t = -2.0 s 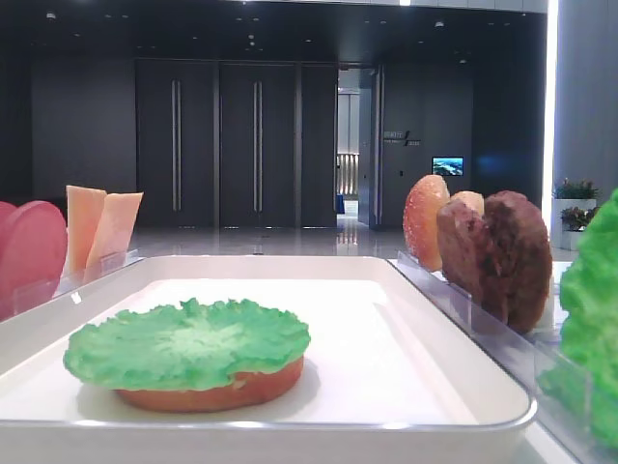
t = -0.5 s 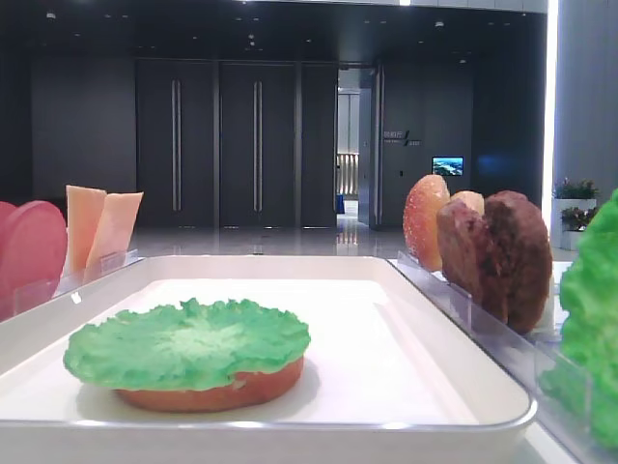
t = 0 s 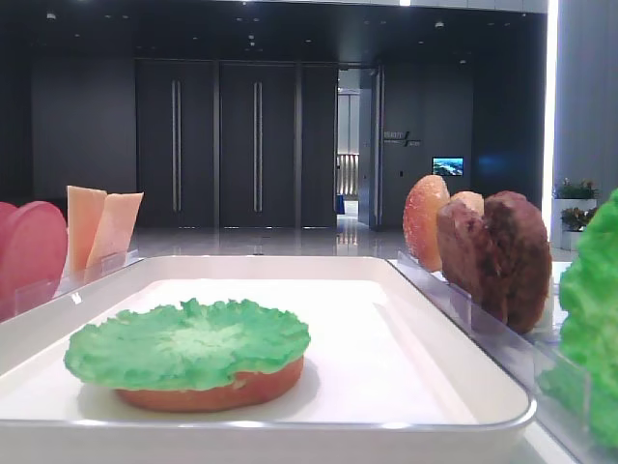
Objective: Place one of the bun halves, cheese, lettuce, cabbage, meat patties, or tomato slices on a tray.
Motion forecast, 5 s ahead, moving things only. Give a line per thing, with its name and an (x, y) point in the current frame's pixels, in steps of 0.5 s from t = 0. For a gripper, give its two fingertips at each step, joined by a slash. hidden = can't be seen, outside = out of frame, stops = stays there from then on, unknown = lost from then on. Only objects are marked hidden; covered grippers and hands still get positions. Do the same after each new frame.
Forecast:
robot's left gripper: outside outside outside outside outside/(46, 127) (11, 177)/(117, 182) (7, 193)/(111, 201) (11, 227)/(113, 237) outside/(94, 240) (1, 245)/(72, 255) (27, 250)/(43, 252)

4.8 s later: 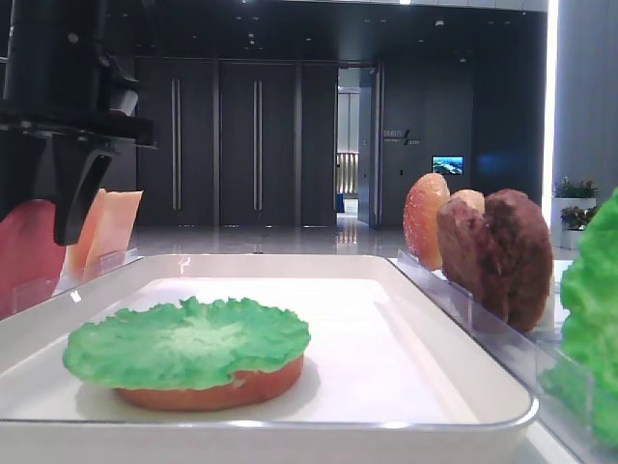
red tomato slice: (30, 259) (27, 259) (34, 248) (52, 189) (85, 141) (104, 136) (156, 198) (209, 234) (226, 264) (230, 280) (216, 286)
robot's left gripper: (12, 248)/(61, 255) (22, 250)/(29, 252) (29, 234)/(37, 235) (41, 174)/(49, 174) (81, 123)/(89, 122) (89, 123)/(98, 119) (140, 186)/(148, 180) (205, 225)/(212, 219) (230, 256)/(238, 250) (231, 274)/(238, 268) (195, 303)/(274, 241)

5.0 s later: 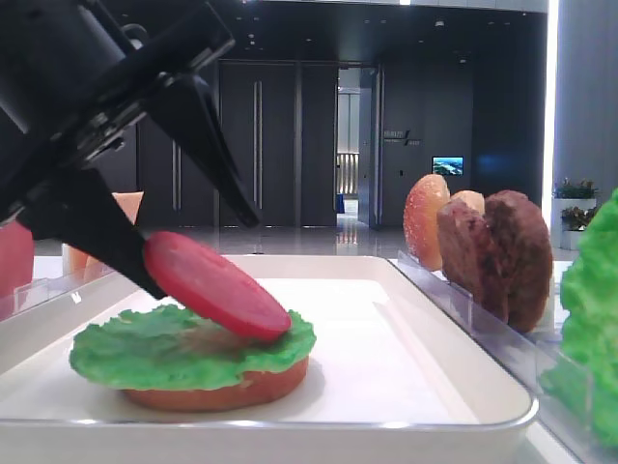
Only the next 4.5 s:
red tomato slice: (216, 286) (201, 320) (196, 332) stops
robot's left gripper: (195, 303)/(274, 241) (148, 318)/(263, 236) (74, 246)/(191, 175) outside/(8, 76) outside outside outside outside outside outside

